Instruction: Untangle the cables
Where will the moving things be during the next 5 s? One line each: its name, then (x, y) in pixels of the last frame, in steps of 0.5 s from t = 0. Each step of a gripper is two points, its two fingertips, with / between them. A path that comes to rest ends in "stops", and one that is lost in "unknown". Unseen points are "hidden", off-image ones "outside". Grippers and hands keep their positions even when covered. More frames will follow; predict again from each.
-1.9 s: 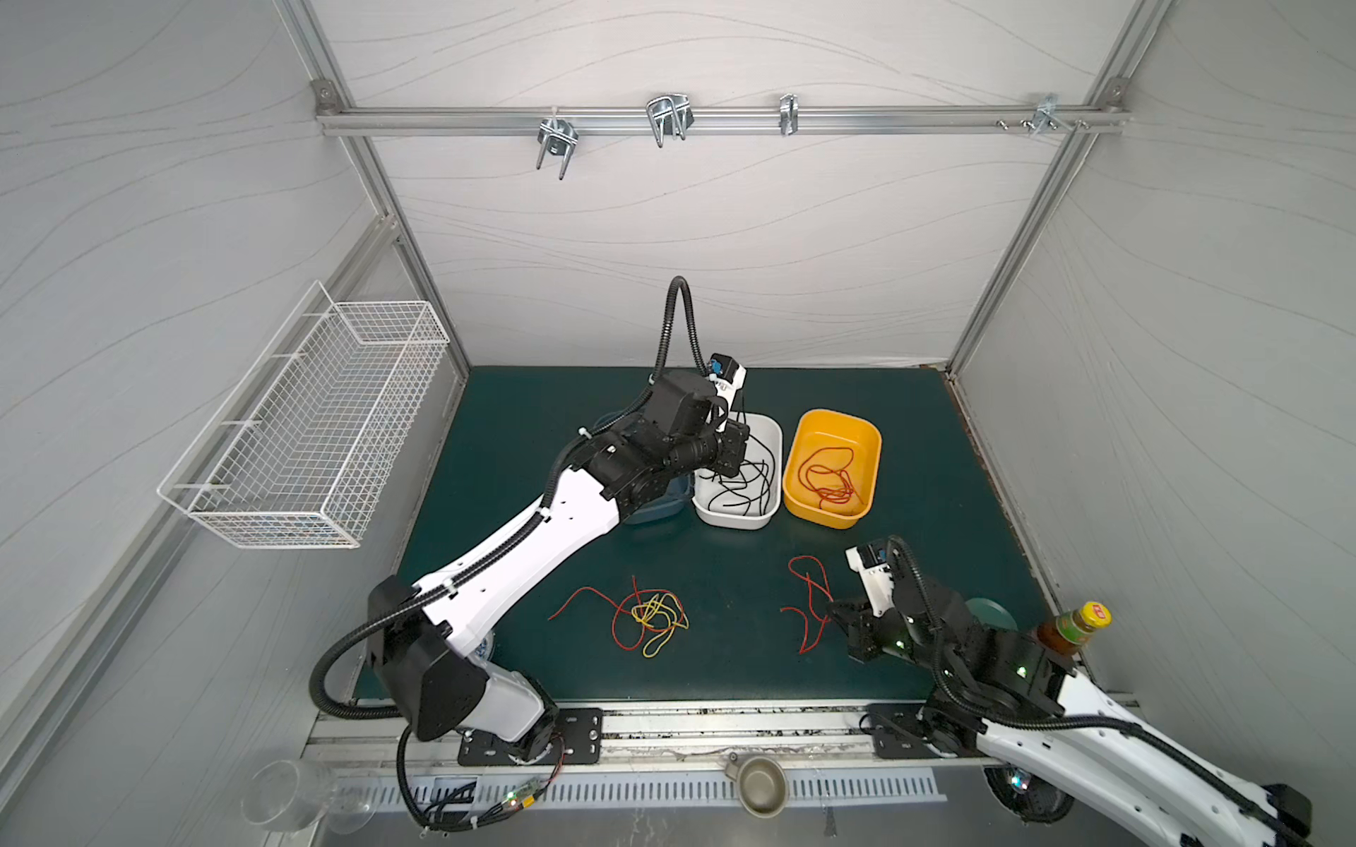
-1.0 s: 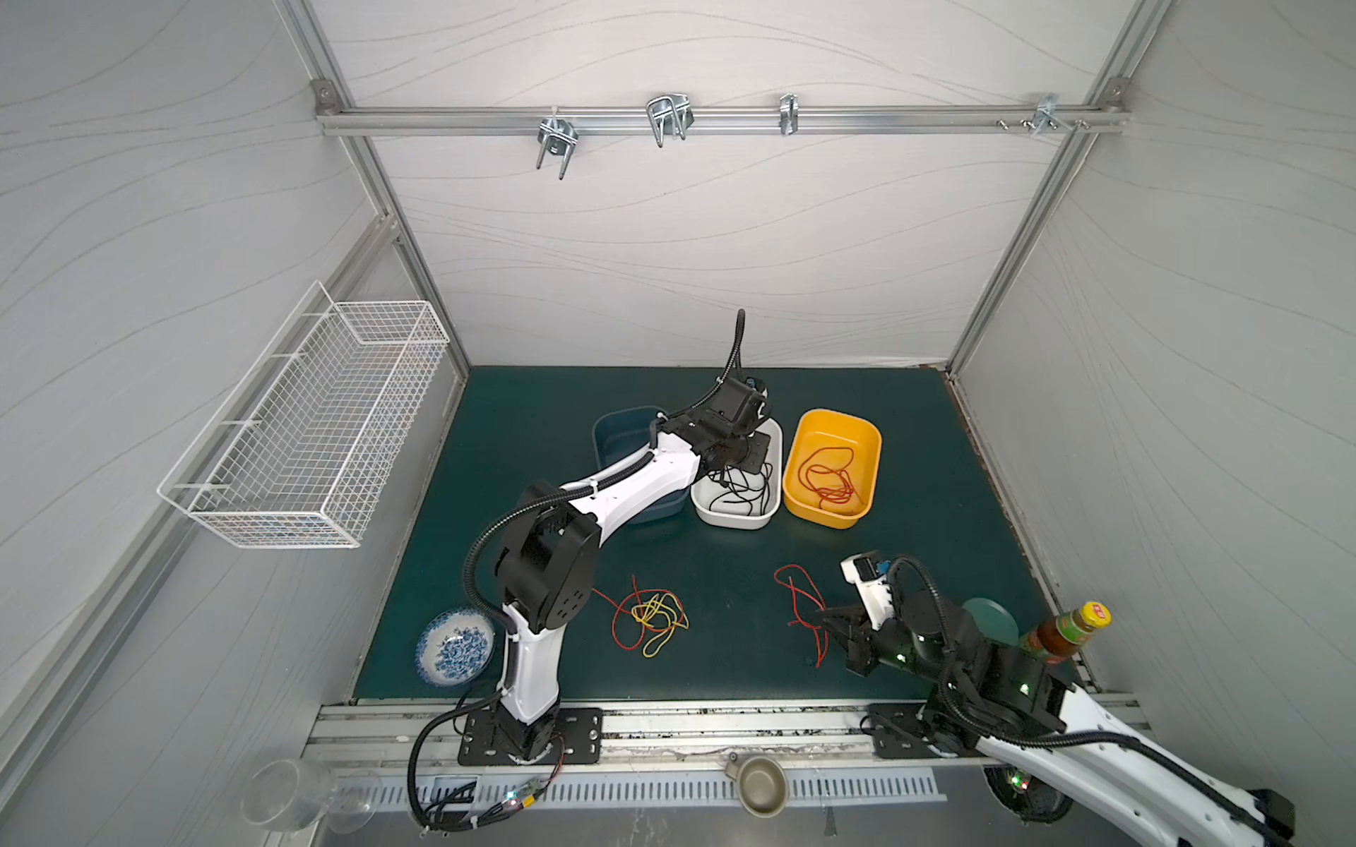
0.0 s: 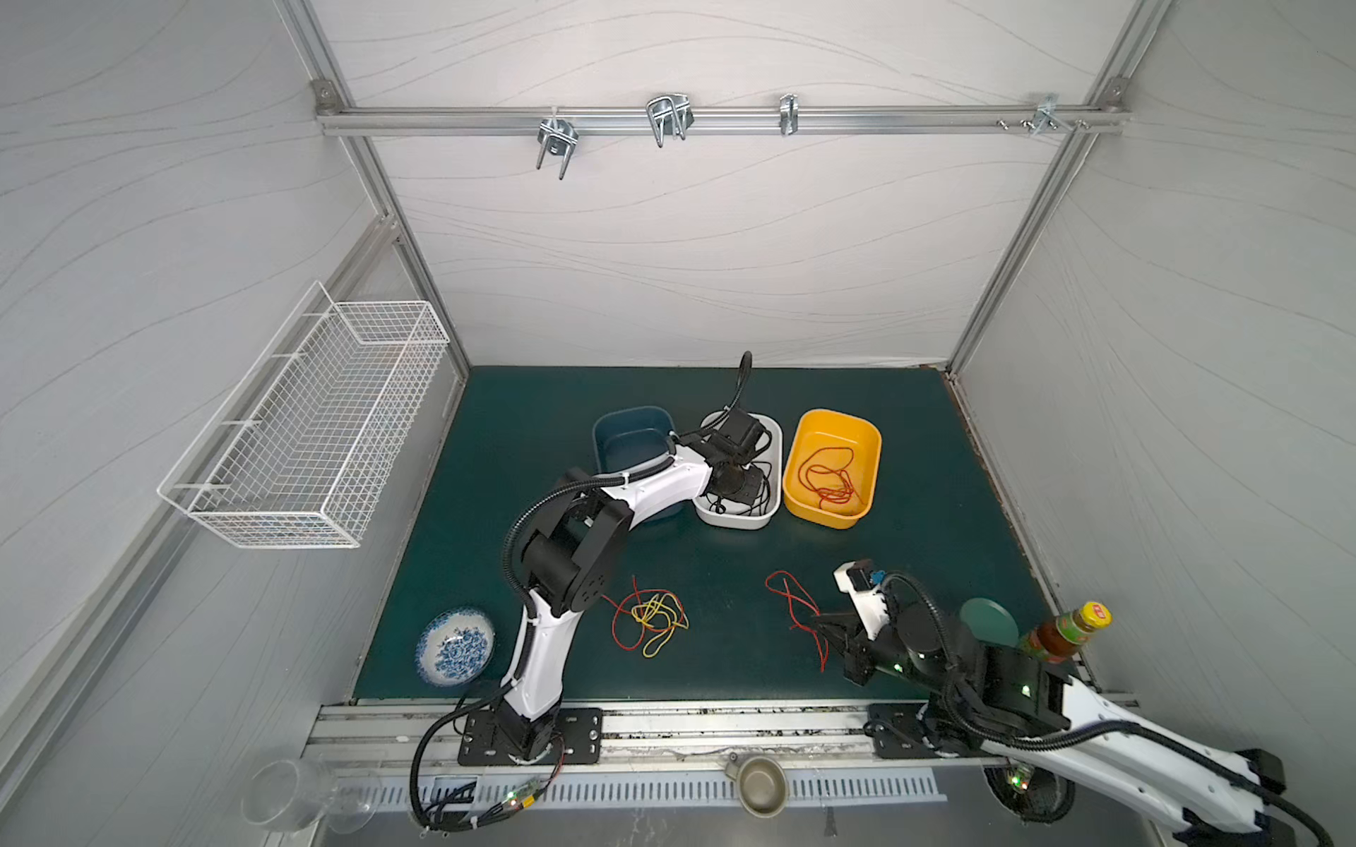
red cable: (801, 612) (801, 612) (801, 612) (801, 612) (801, 612) (799, 600) (812, 539) (833, 446) (854, 395) (856, 382) (847, 397)
left gripper: (746, 495)/(737, 498) (752, 488)/(737, 493) (758, 475)/(741, 481) (761, 459)/(744, 466) (739, 445)/(722, 451) (656, 528)/(653, 546) (623, 566)/(625, 588) (623, 573)/(625, 595) stops
right gripper: (814, 618)/(814, 625) (814, 618)/(814, 625) (814, 618)/(814, 625) (814, 618)/(814, 625) (814, 618)/(814, 625) (815, 587)/(815, 593) (835, 513)/(835, 520) (867, 411)/(867, 419) (884, 343)/(884, 351) (881, 339)/(881, 348) (869, 374)/(869, 382)

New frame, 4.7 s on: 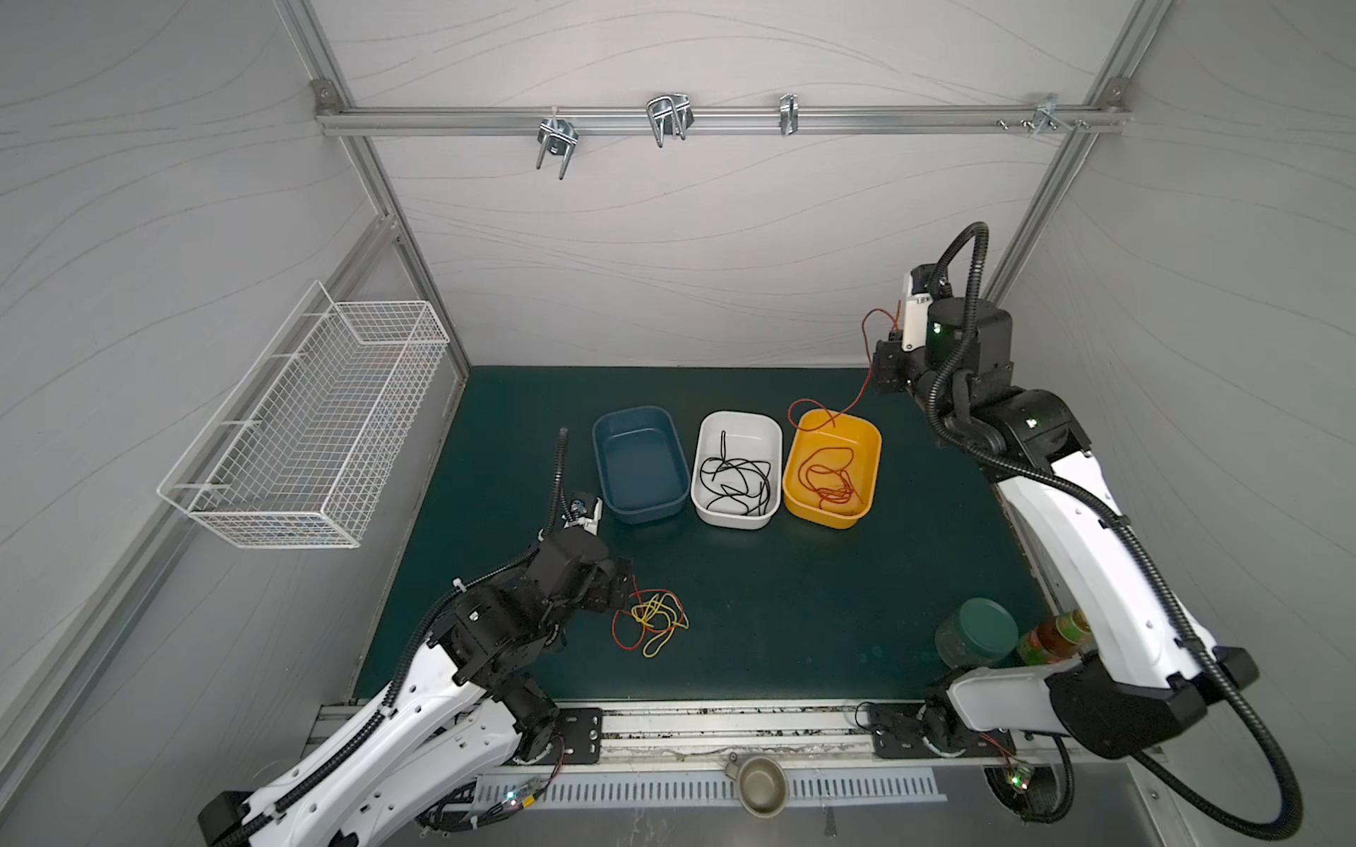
red cable: (852, 379) (845, 409) (838, 440) (831, 470) stops
right gripper: (877, 349)/(877, 358) (864, 390)/(864, 397) (850, 430)/(850, 437) (837, 470)/(837, 476) (828, 483)/(828, 493) (815, 481)/(816, 497) (774, 512)/(777, 531) (707, 607)/(713, 626) (674, 615)/(677, 634) (657, 610)/(657, 623) (666, 601)/(664, 609)

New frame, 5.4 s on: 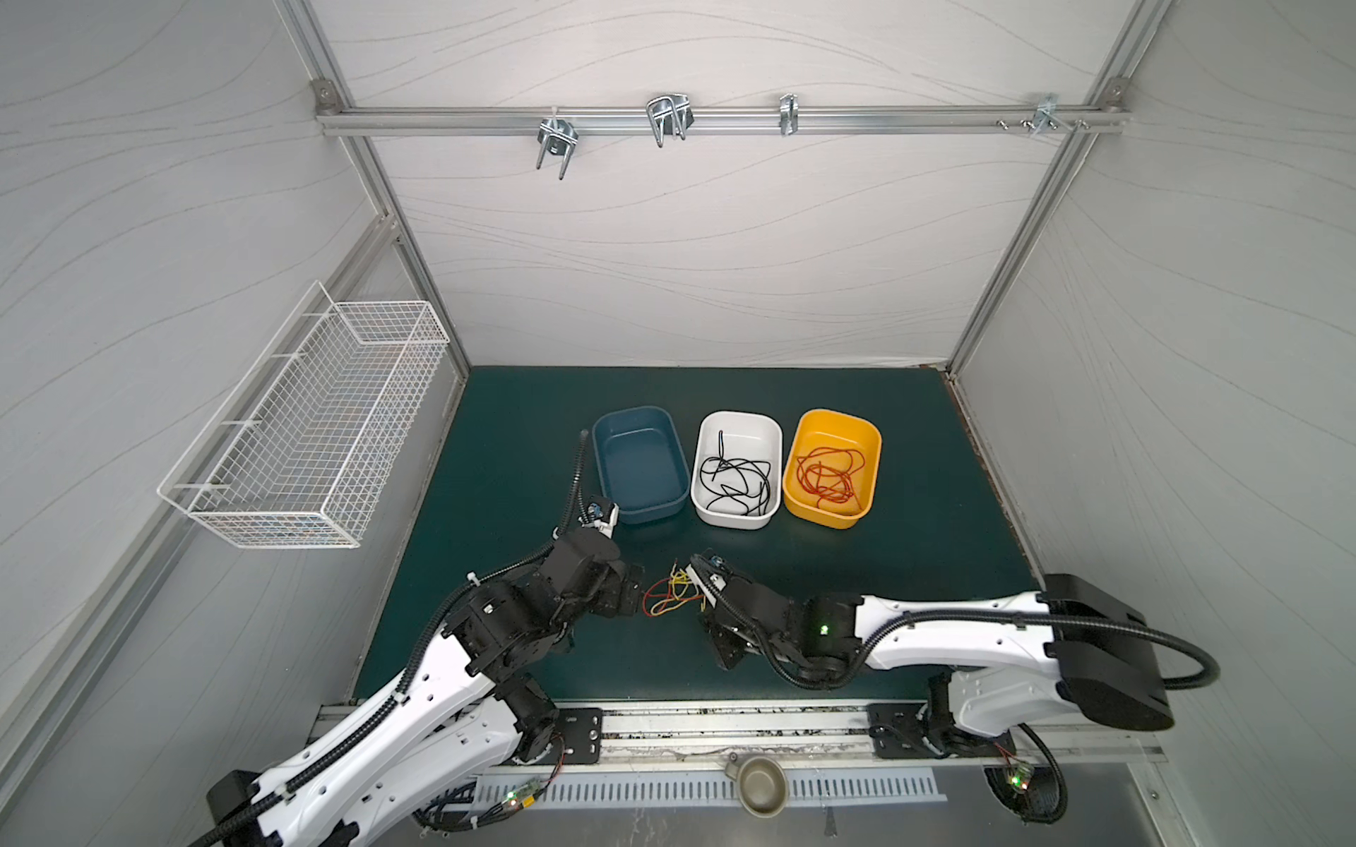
red cable: (659, 595) (686, 597) (715, 597) (731, 601) (735, 603) (735, 603) (729, 599) (728, 607) (728, 614) stops
yellow cable: (678, 591) (708, 587) (738, 587) (745, 588) (746, 590) (742, 589) (742, 587) (739, 596) (739, 603) stops
left gripper: (642, 591)/(640, 603) (648, 591)/(646, 610) (682, 585)/(680, 606) (716, 591)/(714, 609) (728, 605)/(727, 613) (718, 606)/(718, 612) (699, 606)/(699, 612) (687, 611)/(687, 618) (681, 616)/(681, 622) (698, 613)/(698, 619) (709, 612)/(709, 619)
right gripper: (693, 597)/(691, 603) (725, 608)/(722, 614) (753, 608)/(753, 614) (757, 613)/(757, 619) (755, 614)/(755, 620) (752, 614)/(752, 620) (799, 612)/(799, 618) (814, 608)/(814, 618) (821, 605)/(822, 618) (796, 600)/(797, 615) (767, 594)/(768, 614)

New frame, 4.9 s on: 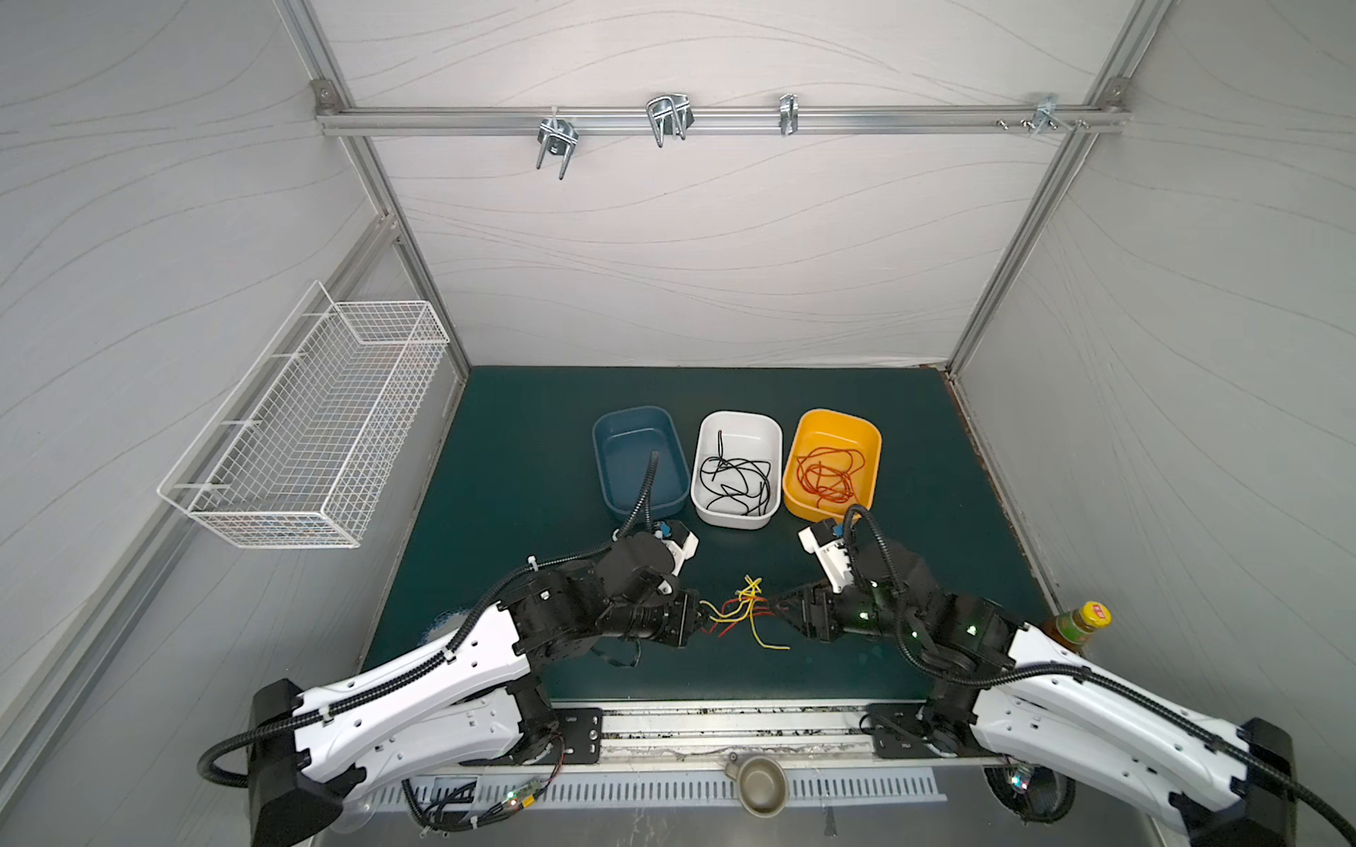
red cable: (737, 614) (735, 620) (731, 623) (726, 629) (727, 628) (728, 627) (726, 626) (731, 623) (748, 596) (785, 565) (842, 522)
yellow cable: (744, 608) (739, 612) (742, 612) (743, 613) (740, 613) (735, 613) (731, 612) (730, 613) (708, 601) (681, 596) (670, 605)
left gripper: (710, 612)/(710, 618) (708, 614)/(708, 620) (708, 616)/(708, 623) (711, 618)/(711, 624) (706, 618)/(706, 625) (703, 620)/(703, 626) (702, 620)/(702, 627) (701, 620)/(701, 627) (677, 613)/(677, 619) (649, 608)/(649, 614) (641, 609)/(641, 616)
right gripper: (769, 595)/(771, 614) (756, 591)/(756, 612) (759, 593)/(759, 612) (756, 594)/(756, 615) (762, 591)/(763, 611) (759, 592)/(758, 612) (753, 594)/(748, 614) (757, 605)/(755, 616) (789, 591)/(789, 597) (833, 567)/(833, 573) (873, 527)/(873, 533)

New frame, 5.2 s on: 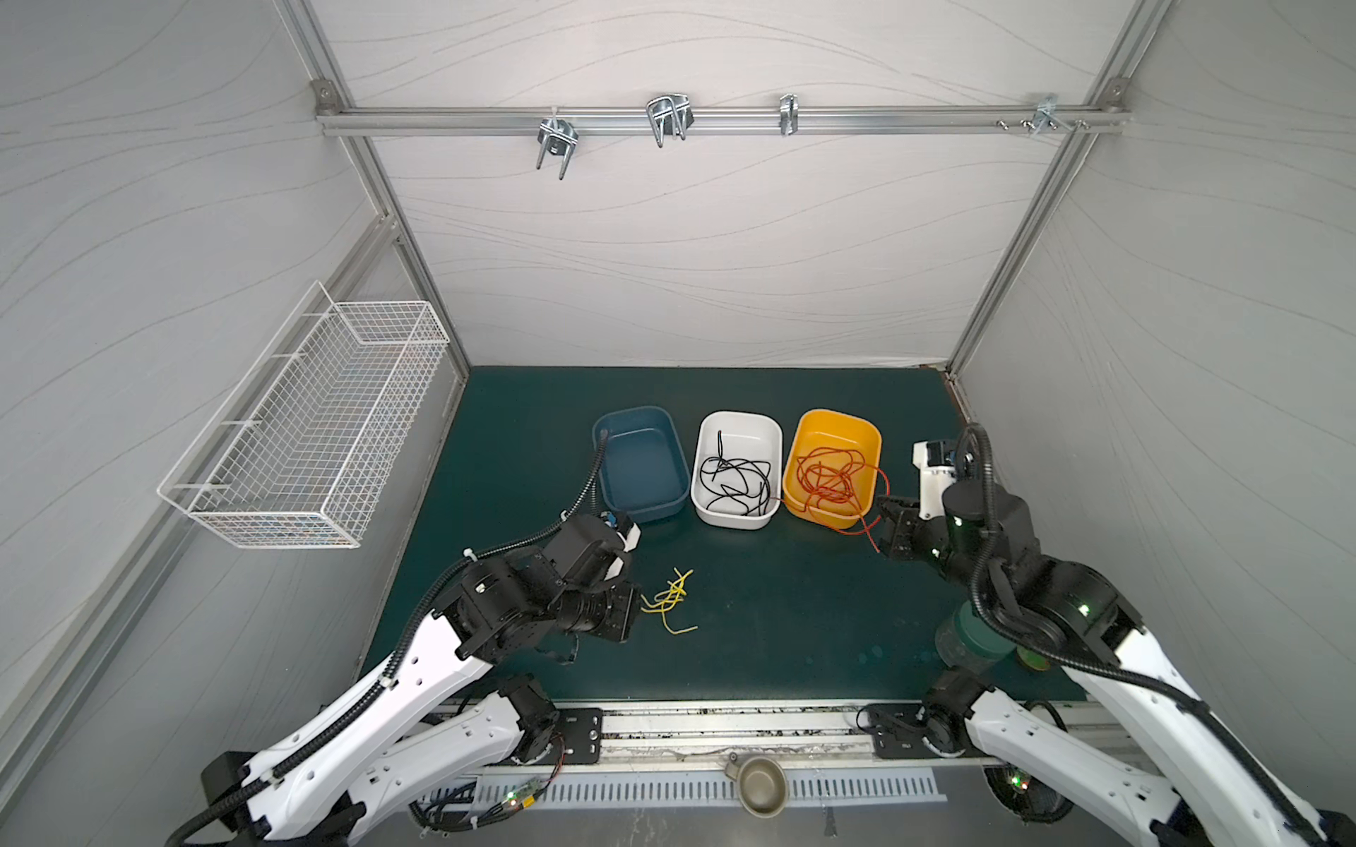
red cable: (845, 498) (839, 466) (831, 470) stops
yellow cable: (670, 599) (672, 589) (667, 584) (665, 582) (665, 582) (665, 582) (672, 582) (680, 582) (689, 584) stops
right gripper: (879, 506)/(879, 512) (869, 457)/(869, 464) (843, 445)/(843, 451) (833, 467)/(833, 473) (835, 462)/(835, 478) (839, 440)/(839, 457) (812, 481)/(814, 500) (782, 527)/(787, 547) (744, 603)/(754, 625) (716, 633)/(727, 654) (714, 606)/(718, 618)

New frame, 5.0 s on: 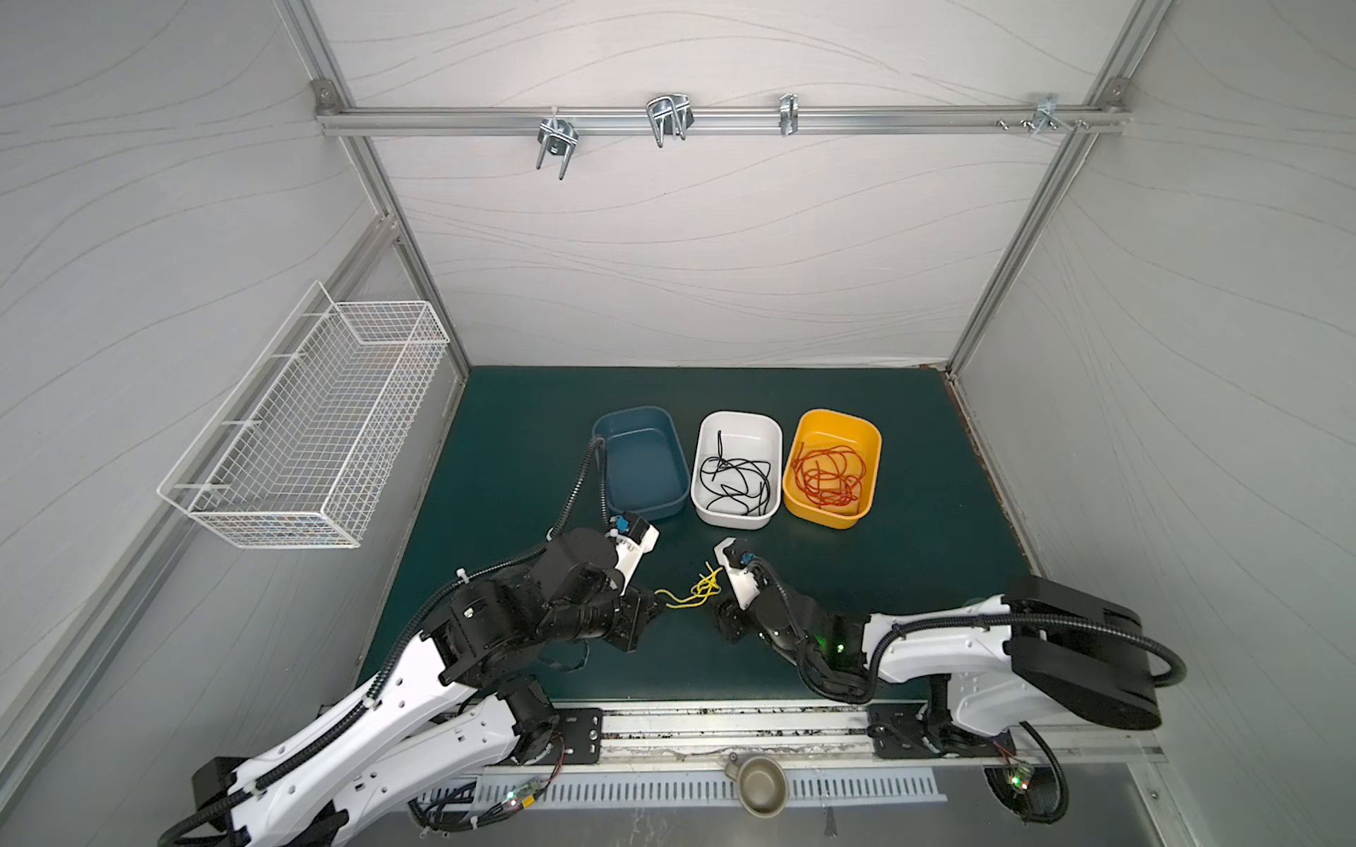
yellow cable: (697, 589) (701, 587) (708, 584) (714, 591) (747, 591) (748, 580) (731, 557) (729, 534) (727, 563) (724, 589) (720, 597)
left gripper: (665, 601)/(665, 608) (661, 599)/(661, 606) (659, 599)/(659, 606) (657, 601)/(657, 608) (669, 600)/(669, 606) (670, 601)/(670, 608) (672, 601)/(672, 608) (686, 597)/(686, 603) (689, 617)/(688, 623) (689, 631)/(687, 637) (682, 620)/(680, 627)
right gripper: (714, 606)/(718, 618) (727, 603)/(729, 610) (739, 606)/(742, 612) (754, 606)/(756, 612) (807, 601)/(808, 607) (816, 578)/(816, 584) (799, 519)/(799, 525) (775, 466)/(775, 472) (767, 503)/(767, 510) (761, 542)/(761, 548) (763, 576)/(763, 582)

